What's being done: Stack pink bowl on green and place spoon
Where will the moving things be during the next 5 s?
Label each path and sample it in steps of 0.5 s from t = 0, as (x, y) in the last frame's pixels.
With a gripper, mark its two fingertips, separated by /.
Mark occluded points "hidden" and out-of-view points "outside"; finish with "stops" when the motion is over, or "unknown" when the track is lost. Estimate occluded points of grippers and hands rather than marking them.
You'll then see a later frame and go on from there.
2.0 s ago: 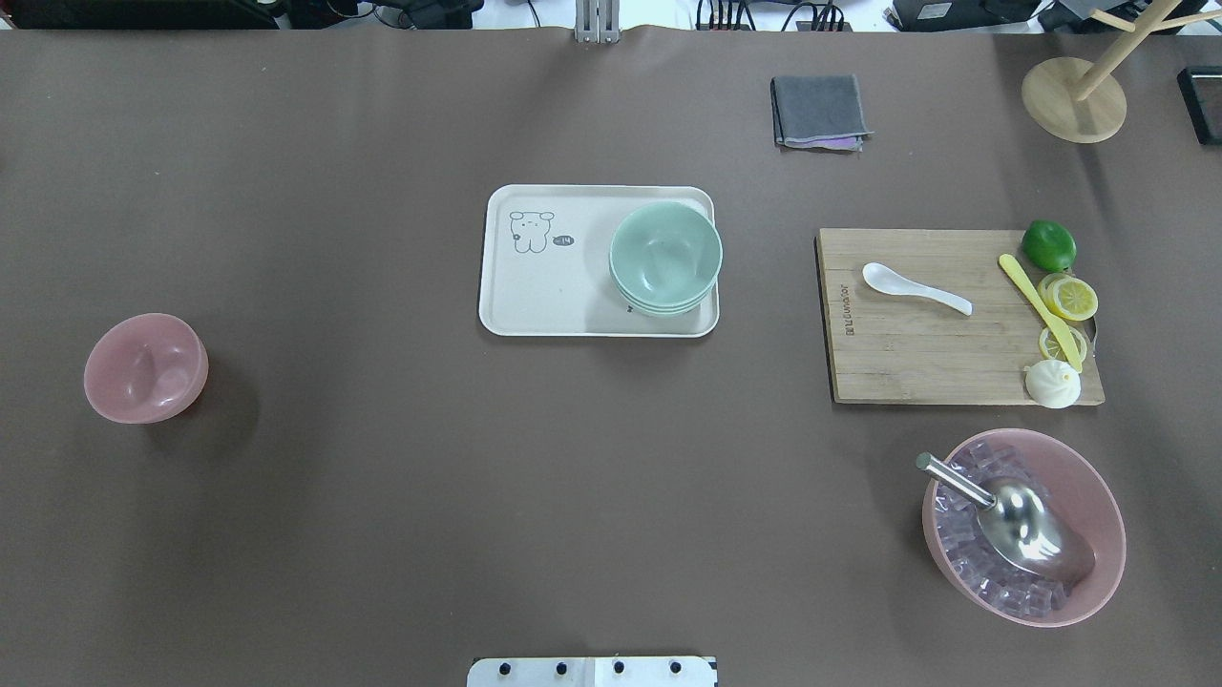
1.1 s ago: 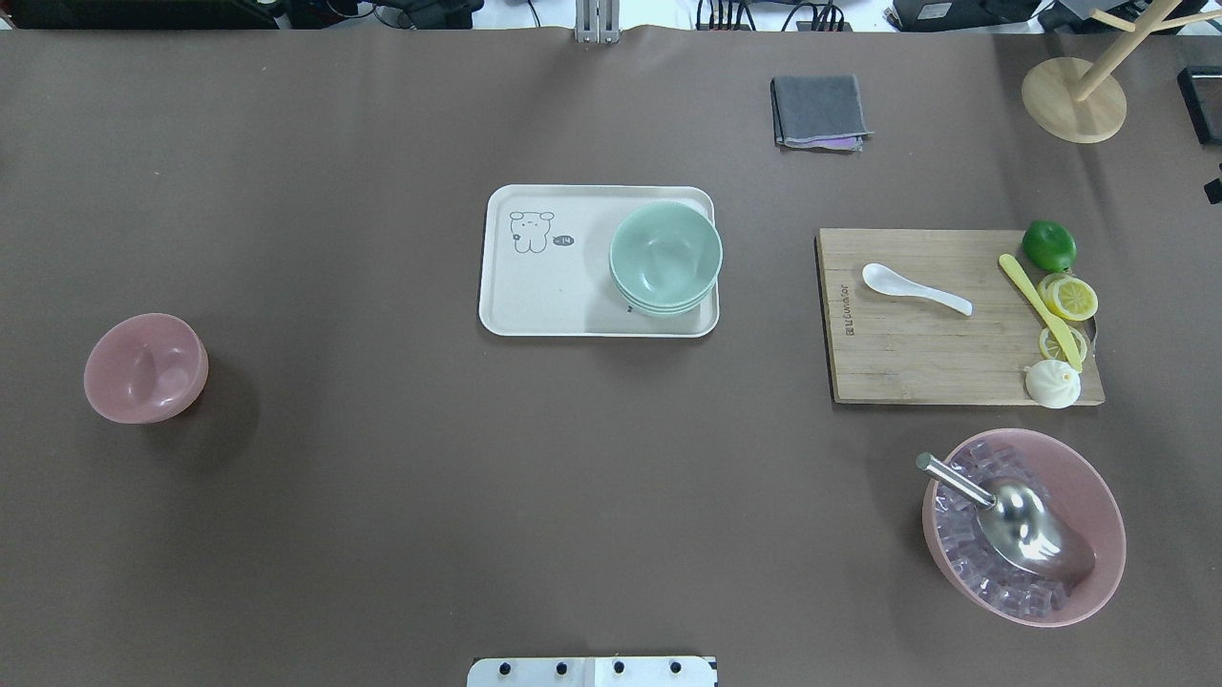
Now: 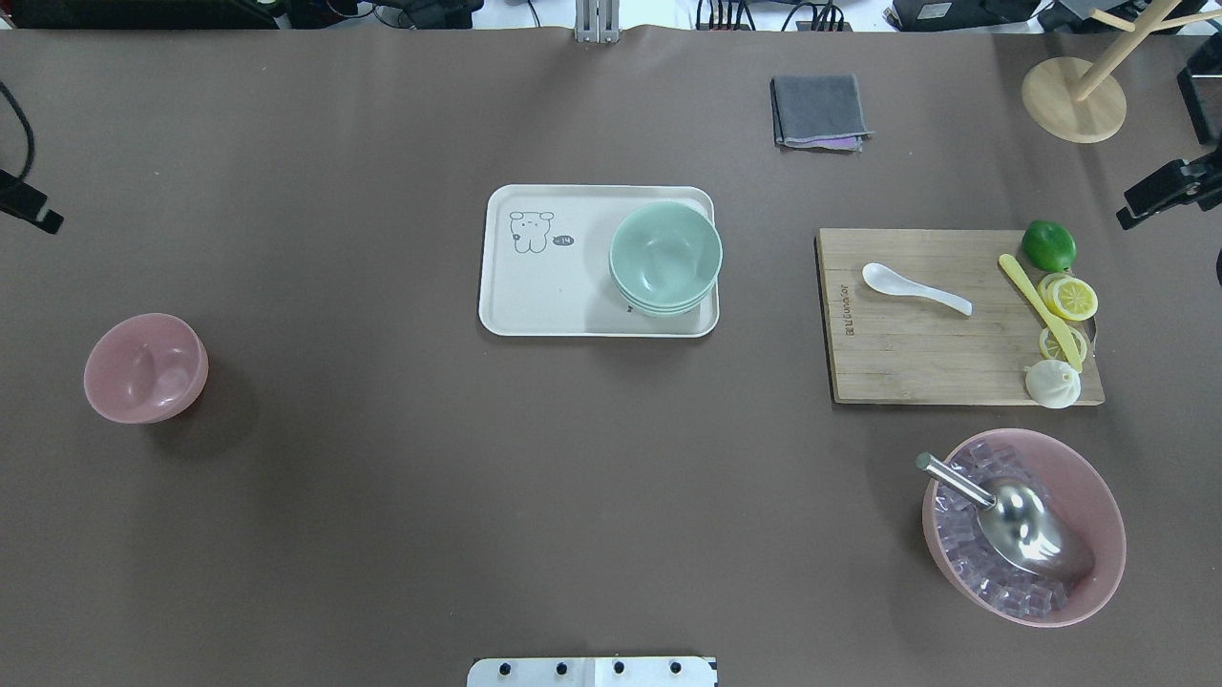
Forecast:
small pink bowl: (145, 368) (145, 368) (145, 368) (145, 371) (144, 374) (157, 366) (221, 322) (326, 264) (484, 244) (601, 247) (628, 245)
robot's left gripper: outside/(59, 229) (53, 297)/(112, 317) (79, 350)/(112, 363) (92, 360)/(102, 364) (92, 360)/(103, 364) (100, 359)/(102, 360) (155, 335)/(157, 335) (264, 254)/(267, 253) (440, 267)/(443, 266) (552, 251)/(555, 250) (593, 240)/(596, 239)
robot's right gripper: (1123, 223)/(1196, 205) (1088, 241)/(1159, 225) stops

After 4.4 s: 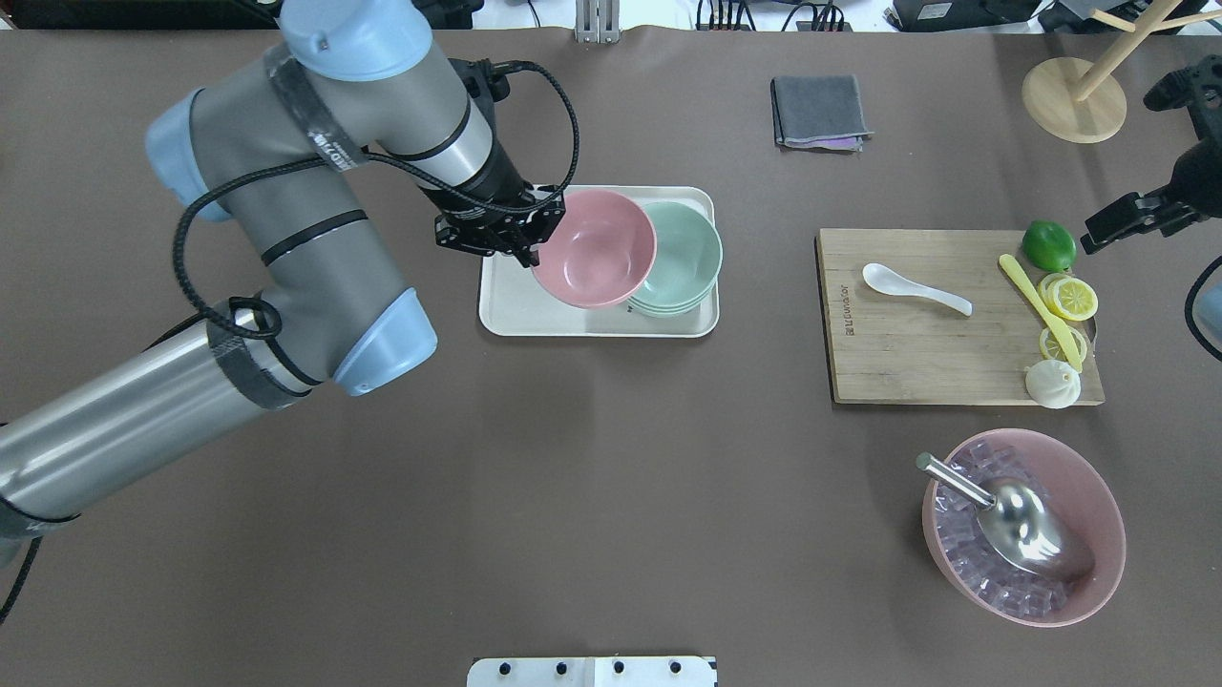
small pink bowl: (594, 248) (620, 246) (647, 244) (662, 244) (665, 247) stops
robot's left gripper: (530, 260)/(533, 259) (589, 237)/(592, 236) (601, 246)/(603, 245) (606, 255)/(609, 254) (609, 258)/(612, 258) (611, 263)/(614, 262) (605, 265)/(634, 259) (541, 241)/(612, 226) (331, 203)/(395, 198) (99, 196)/(154, 209) outside/(39, 233)
robot's right gripper: (1088, 246)/(1159, 229) (1087, 244)/(1159, 227) (1087, 243)/(1159, 227) (1086, 242)/(1158, 226) (1086, 242)/(1158, 226) (1086, 243)/(1158, 227) (1085, 243)/(1157, 227) (1067, 248)/(1137, 230) (1011, 260)/(1079, 233) (948, 284)/(1006, 249) (926, 299)/(968, 251)

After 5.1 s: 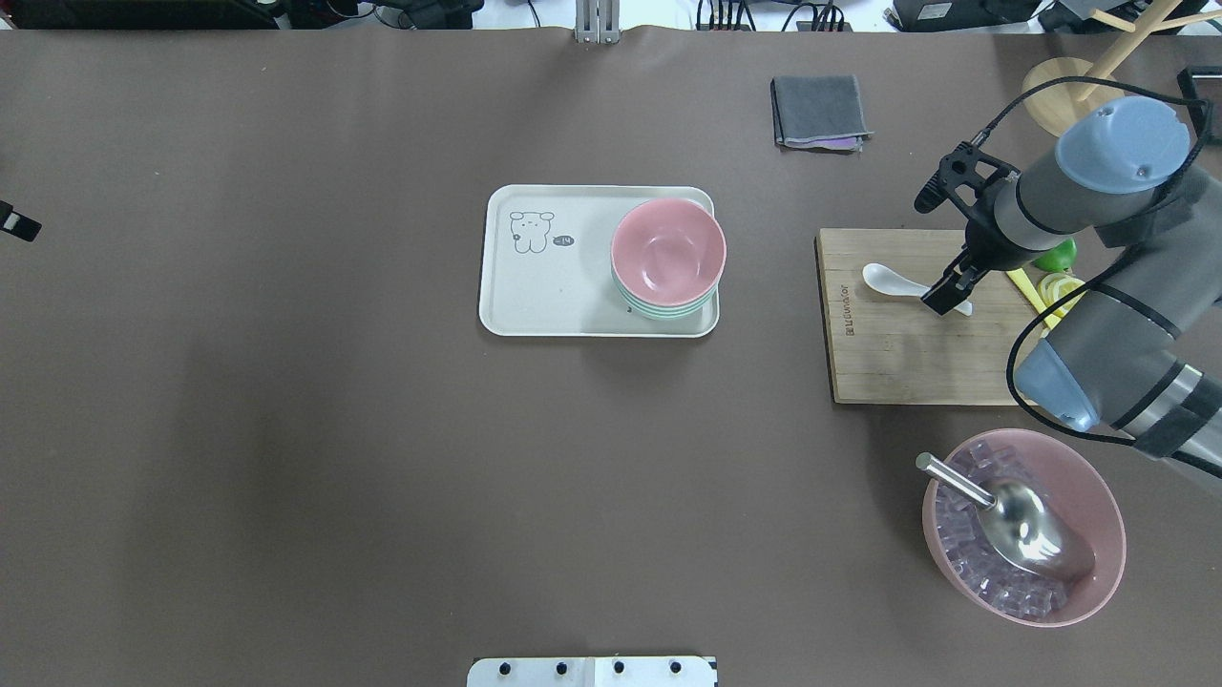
white soup spoon: (913, 288) (913, 288) (916, 288) (910, 285) (909, 284) (909, 281) (909, 281) (899, 265) (863, 225) (793, 215) (731, 227)
robot's right gripper: (928, 299)/(967, 252) (936, 300)/(959, 264) (939, 298)/(955, 273) (933, 298)/(949, 273) (928, 299)/(944, 274) (931, 302)/(946, 277) (932, 303)/(945, 283) (926, 290)/(932, 281) (876, 251)/(885, 245) (769, 247)/(783, 246) (691, 273)/(706, 275)

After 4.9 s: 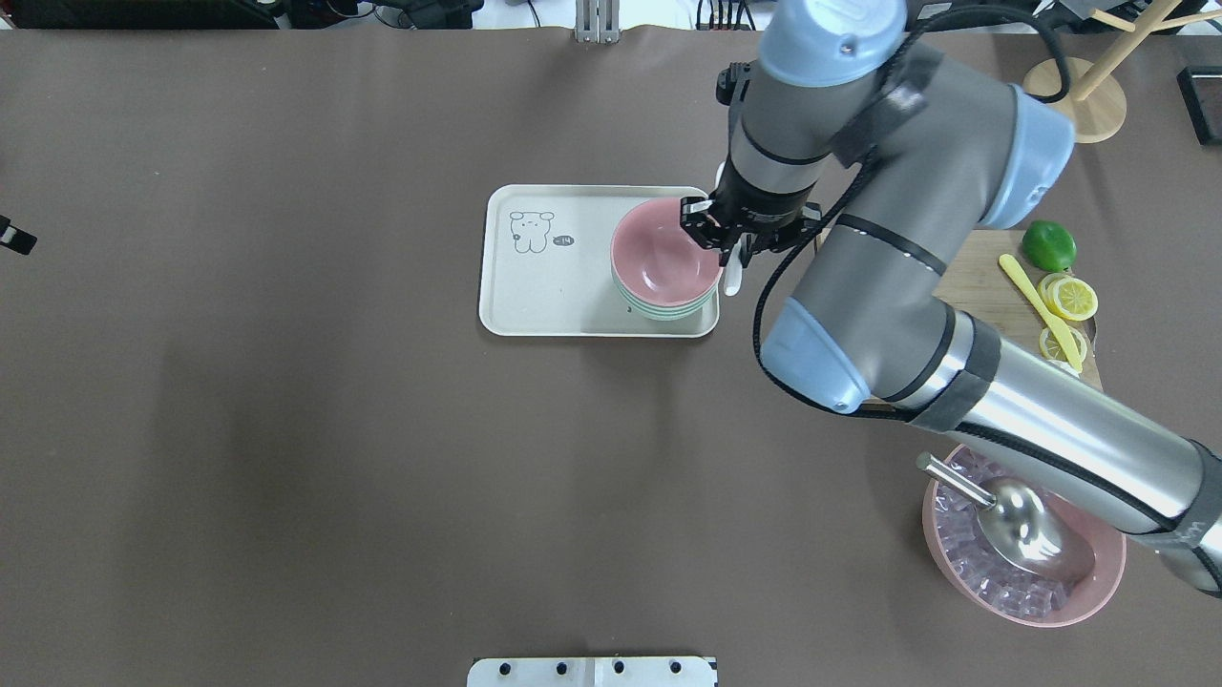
white soup spoon: (731, 227) hidden hidden hidden hidden (663, 282) stops
robot's left gripper: outside/(31, 249) outside/(31, 250) outside/(31, 252) outside/(31, 252) outside/(30, 254) outside outside outside outside outside outside
robot's right gripper: (701, 268)/(716, 270) (676, 298)/(690, 300) (663, 296)/(677, 297) (662, 292)/(678, 292) (635, 276)/(701, 275) (686, 213)/(761, 212) (813, 139)/(890, 137) (1054, 103)/(1132, 95) outside outside outside

